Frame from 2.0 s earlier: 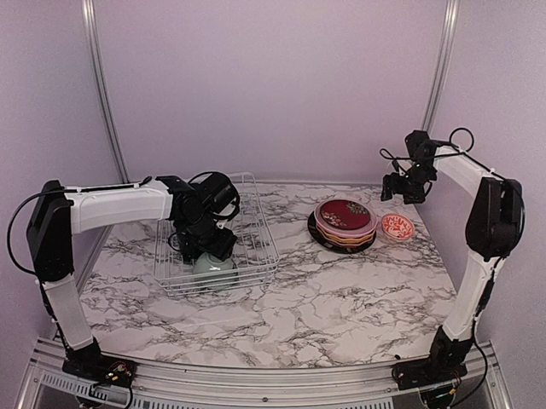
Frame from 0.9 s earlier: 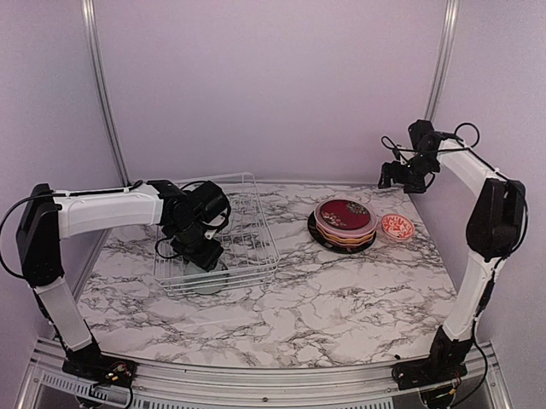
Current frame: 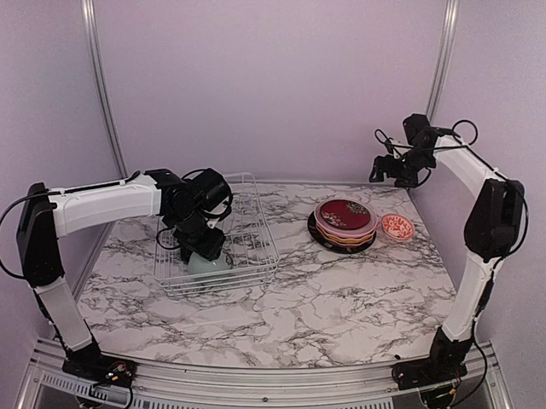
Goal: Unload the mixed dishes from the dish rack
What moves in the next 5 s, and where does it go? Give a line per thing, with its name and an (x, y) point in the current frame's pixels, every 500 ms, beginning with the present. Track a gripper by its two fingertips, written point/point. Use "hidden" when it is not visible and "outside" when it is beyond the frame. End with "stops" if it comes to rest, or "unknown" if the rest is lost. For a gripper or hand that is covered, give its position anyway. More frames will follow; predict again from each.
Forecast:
pale green bowl: (210, 266) (218, 254) (220, 234) (224, 208) (229, 190) (238, 186) (245, 182) (269, 165) (355, 159) (397, 191) (414, 203)
robot's left gripper: (200, 247)/(217, 256) (205, 234)/(222, 241) (203, 218)/(221, 222) (207, 191)/(225, 192) (210, 177)/(228, 175) (217, 173)/(235, 170) (225, 168)/(241, 164) (210, 165)/(239, 156) (210, 160)/(239, 153) (211, 162)/(240, 155) (214, 165)/(243, 159)
robot's right gripper: (370, 181)/(394, 185) (333, 169)/(353, 180) (285, 163)/(296, 181) (272, 174)/(278, 196) (259, 174)/(258, 198) (253, 166)/(250, 180) (252, 165)/(252, 166) (271, 152)/(271, 153) (353, 144)/(353, 145) (387, 185)/(388, 185) (399, 197)/(400, 197)

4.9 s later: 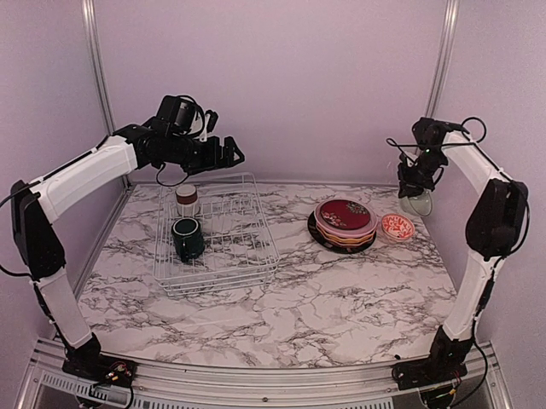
pale green bowl: (415, 202) (405, 211) (406, 216) (402, 224) stops
robot's left gripper: (214, 165)/(243, 159) (213, 165)/(242, 158) (212, 164)/(240, 158) (211, 164)/(239, 157) (210, 164)/(239, 157) (210, 165)/(238, 159) (201, 173)/(231, 166) (182, 175)/(214, 168) (168, 170)/(200, 164) (168, 204)/(200, 205) (170, 222)/(202, 226)
robot's right gripper: (399, 197)/(401, 197) (388, 211)/(389, 211) (389, 216)/(391, 216) (389, 222)/(392, 222) (388, 221)/(392, 221) (388, 227)/(389, 227) (376, 205)/(395, 205) (378, 158)/(405, 161) (382, 138)/(409, 143) (369, 144)/(391, 150) (368, 145)/(389, 152)

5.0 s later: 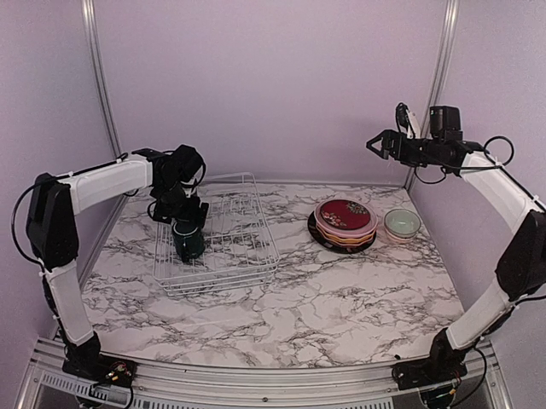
dark green mug: (188, 239) (188, 239) (193, 234) (213, 199) (230, 139) (248, 126) (258, 123) (258, 121) (259, 121) (268, 125) (306, 134)
robot's left gripper: (170, 222)/(202, 226) (174, 231)/(202, 236) (178, 230)/(206, 233) (193, 196)/(221, 190) (211, 143)/(232, 127) (233, 128)/(249, 110) (242, 130)/(255, 111) (243, 127)/(255, 107) (244, 130)/(255, 110) (236, 134)/(252, 115) (221, 132)/(240, 114)
robot's right gripper: (368, 145)/(389, 152) (366, 149)/(386, 157) (363, 152)/(381, 162) (340, 149)/(351, 164) (312, 139)/(313, 156) (273, 140)/(269, 156) (268, 136)/(264, 147) (266, 135)/(263, 142) (265, 138)/(263, 142) (278, 139)/(277, 142) (312, 151)/(313, 153)

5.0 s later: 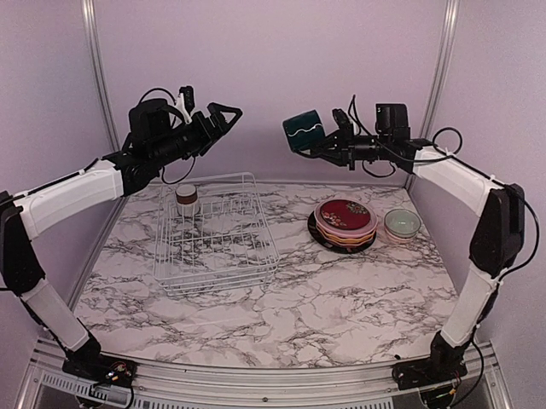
dark green mug: (305, 132) (339, 176) (374, 219) (398, 249) (401, 257) (391, 257) (385, 255) stops
robot's left gripper: (221, 131)/(240, 113) (216, 136)/(236, 119) (215, 139)/(236, 122) (212, 140)/(233, 122) (205, 146)/(227, 128) (203, 147)/(224, 130) (185, 164)/(209, 146) (178, 172)/(203, 155) (169, 176)/(196, 163) (169, 180)/(197, 174) (172, 192)/(198, 189)
robot's right gripper: (311, 148)/(311, 150) (352, 210)/(355, 211) (381, 251)/(384, 252) (404, 260)/(408, 261) (404, 269)/(407, 270) (394, 269)/(397, 269) (387, 269)/(391, 270) (385, 267)/(391, 268) (383, 261)/(402, 262) (380, 230)/(409, 233) (390, 197)/(418, 207)

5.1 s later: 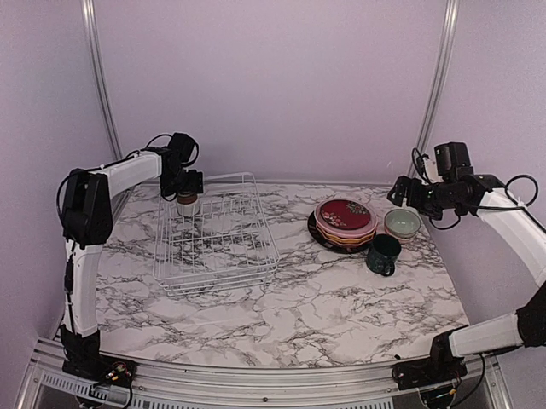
white and brown cup: (187, 200) (187, 200) (190, 171) (218, 144) (264, 128) (285, 123) (288, 126) (290, 133) (301, 163) (326, 226) (354, 259)
robot's left gripper: (173, 192)/(198, 190) (175, 196)/(195, 195) (175, 168)/(195, 165) (199, 135)/(217, 127) (257, 125)/(271, 117) (271, 122)/(282, 116) (274, 124)/(285, 118) (272, 129)/(287, 122) (247, 143)/(265, 134) (234, 144)/(254, 134) (230, 151)/(252, 140)
robot's right gripper: (389, 196)/(417, 207) (386, 193)/(412, 205) (373, 183)/(394, 195) (357, 151)/(369, 164) (322, 137)/(326, 150) (314, 117)/(311, 128) (306, 120)/(304, 124) (304, 126)/(304, 126) (315, 154)/(315, 154) (330, 226)/(330, 226) (351, 256)/(351, 256)

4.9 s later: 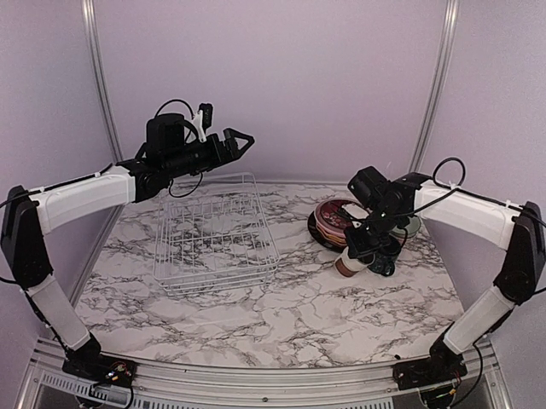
robot's left gripper: (231, 151)/(252, 141) (227, 154)/(251, 144) (218, 156)/(243, 145) (194, 163)/(221, 151) (168, 184)/(197, 173) (166, 211)/(195, 203) (170, 194)/(199, 186) (174, 196)/(203, 189) (180, 197)/(208, 191) (184, 197)/(211, 190) (185, 196)/(211, 190)
robot's right gripper: (350, 256)/(350, 255) (350, 256)/(350, 256) (340, 249)/(353, 244) (313, 202)/(342, 198) (332, 187)/(355, 193) (334, 195)/(356, 200) (334, 192)/(355, 196) (332, 191)/(354, 195) (331, 189)/(351, 194) (330, 199)/(350, 203) (331, 193)/(351, 197)

